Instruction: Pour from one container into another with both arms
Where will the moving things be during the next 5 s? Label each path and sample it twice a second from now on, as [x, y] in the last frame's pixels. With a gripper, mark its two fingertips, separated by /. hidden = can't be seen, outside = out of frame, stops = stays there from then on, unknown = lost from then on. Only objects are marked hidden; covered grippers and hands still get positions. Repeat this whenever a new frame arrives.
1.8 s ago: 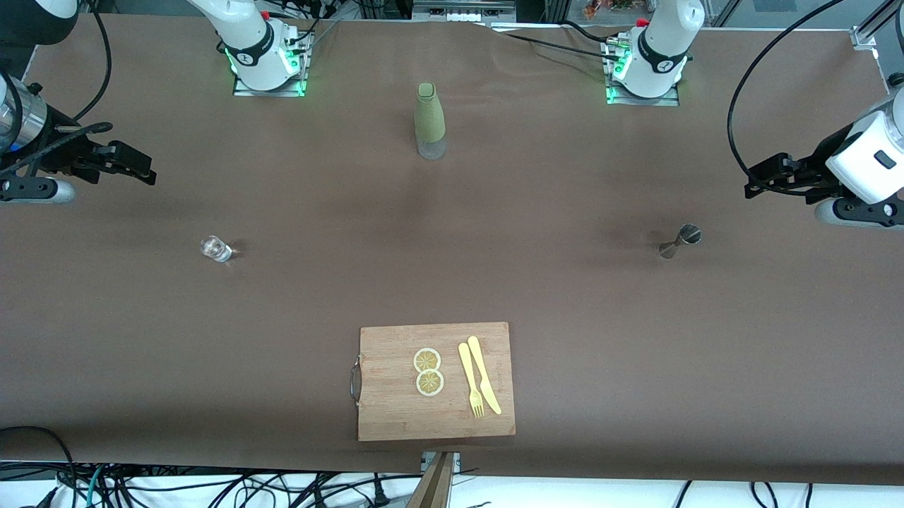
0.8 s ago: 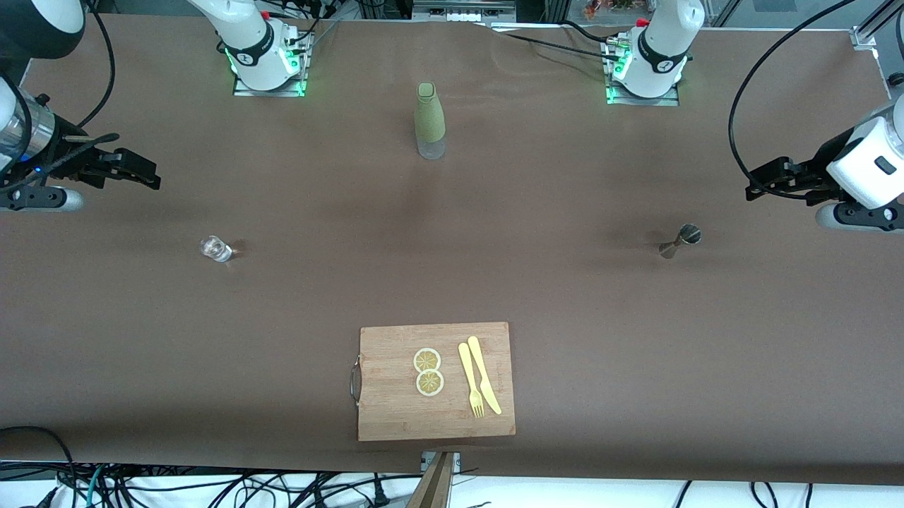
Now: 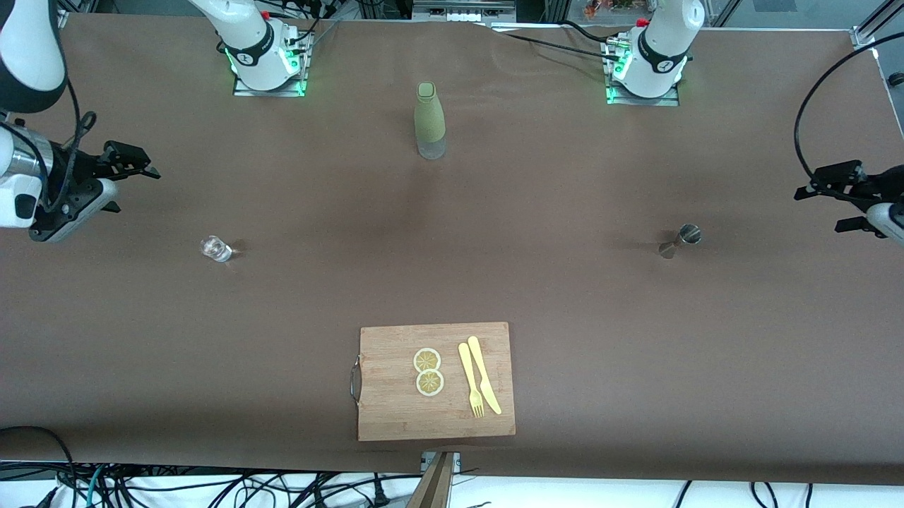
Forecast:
small clear glass cup: [216, 250] [216, 250] [216, 250] [216, 250] [216, 250] [216, 250] [218, 250] [217, 249] [216, 248] [228, 253] [251, 262]
metal jigger: [681, 241] [681, 241] [681, 241] [681, 241] [681, 241] [681, 241] [681, 241] [681, 241] [681, 243] [650, 248] [592, 261]
robot's left gripper: [798, 195]/[835, 225] [794, 195]/[806, 233] [746, 200]/[751, 238] [713, 207]/[722, 242] [694, 217]/[702, 252] [680, 226]/[688, 261] [675, 228]/[682, 263] [670, 238]/[674, 255] [670, 242]/[672, 250] [653, 245]/[653, 253] [575, 261]/[575, 269]
robot's right gripper: [118, 207]/[155, 176] [130, 234]/[142, 193] [163, 259]/[166, 220] [193, 267]/[198, 232] [220, 269]/[225, 235] [229, 269]/[233, 235] [234, 268]/[238, 236] [239, 258]/[240, 245] [239, 253]/[240, 248] [250, 259]/[251, 253] [276, 266]/[277, 261]

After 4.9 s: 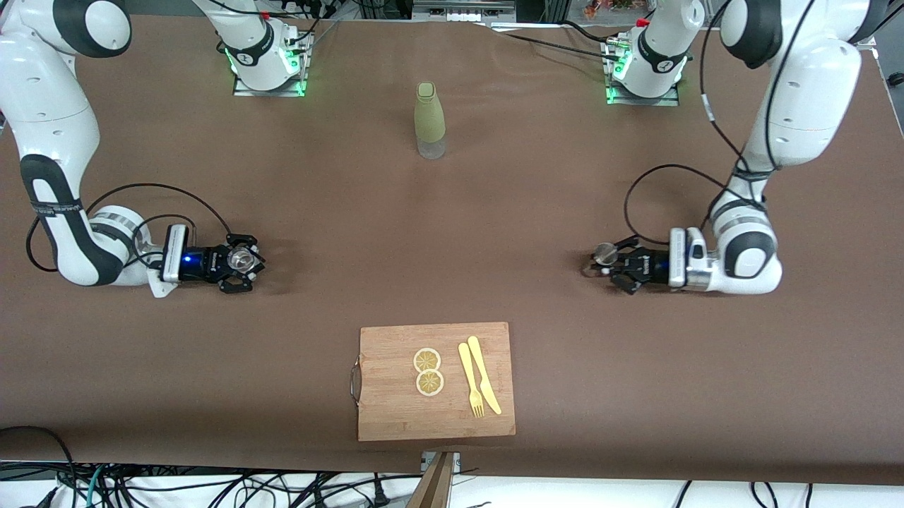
small clear glass cup: [244, 261] [288, 265] [332, 269] [371, 272] [393, 270] [406, 268] [418, 265] stops
metal jigger: [600, 261] [547, 260] [493, 259] [450, 260] [442, 265] [439, 270] stops
robot's left gripper: [589, 259]/[589, 267] [503, 257]/[502, 265] [459, 254]/[458, 262] [443, 256]/[442, 264] [437, 262]/[437, 270] [435, 268]/[435, 277] stops
robot's right gripper: [271, 265]/[271, 259] [318, 276]/[318, 270] [375, 274]/[375, 268] [399, 274]/[399, 268] [419, 273]/[419, 266] [432, 272]/[432, 266] stops

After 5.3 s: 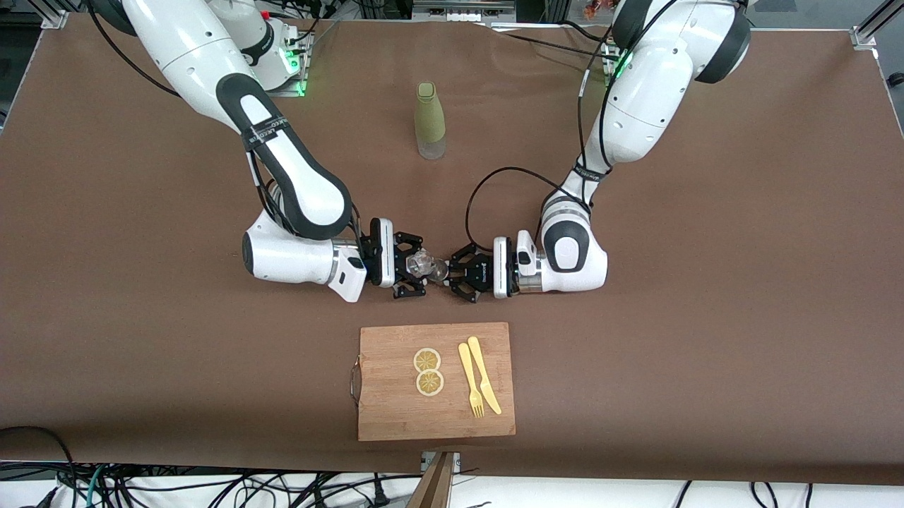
small clear glass cup: [421, 264] [422, 263] [424, 260] [412, 256] [376, 260] [318, 261] [266, 257] [231, 243] [226, 236] stops
metal jigger: [439, 272] [439, 272] [439, 272] [444, 278] [455, 279] [528, 277] [603, 271] [650, 256] [672, 248] stops
robot's left gripper: [432, 270]/[432, 279] [432, 270]/[432, 279] [432, 270]/[432, 279] [437, 275]/[437, 284] [450, 279]/[450, 287] [515, 274]/[514, 282] [595, 268]/[594, 276] [646, 251]/[646, 259] [661, 247]/[661, 254] [665, 244]/[665, 252] [676, 238]/[677, 266]
robot's right gripper: [437, 271]/[436, 265] [438, 270]/[438, 264] [439, 267]/[438, 261] [437, 257]/[436, 251] [396, 261]/[395, 254] [343, 261]/[342, 255] [289, 256]/[288, 250] [252, 243]/[252, 238] [250, 238]/[249, 232] [250, 243]/[248, 225] [231, 247]/[227, 213]

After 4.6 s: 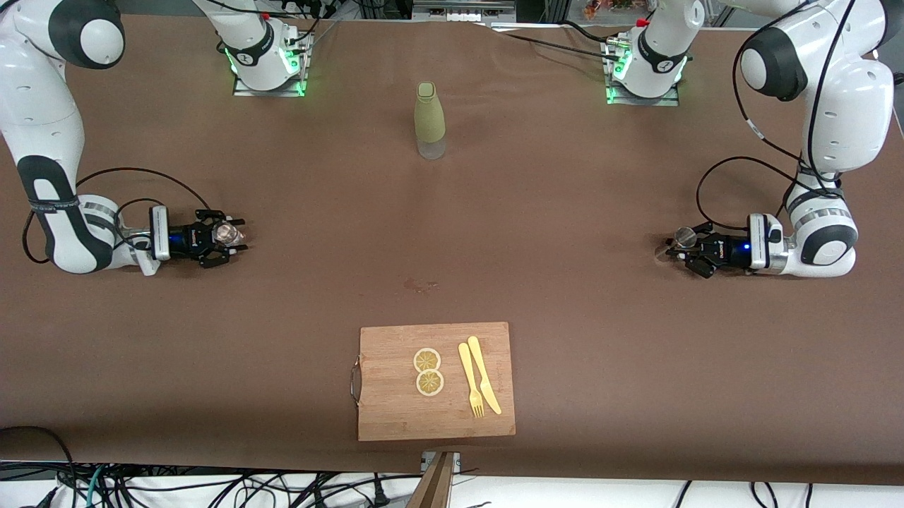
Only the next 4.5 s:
robot's left gripper: [666, 243]/[666, 253] [687, 240]/[689, 273] [741, 235]/[739, 275] [754, 226]/[755, 265] [721, 221]/[735, 253] [742, 232]/[772, 265] [766, 225]/[806, 249] [751, 197]/[804, 208] [739, 185]/[795, 196] [761, 197]/[819, 201]
robot's right gripper: [246, 245]/[243, 222] [222, 246]/[219, 213] [174, 250]/[171, 213] [148, 248]/[148, 207] [108, 220]/[121, 179] [88, 193]/[123, 163] [99, 171]/[148, 164] [91, 178]/[145, 177] [89, 174]/[141, 176] [81, 175]/[133, 175]

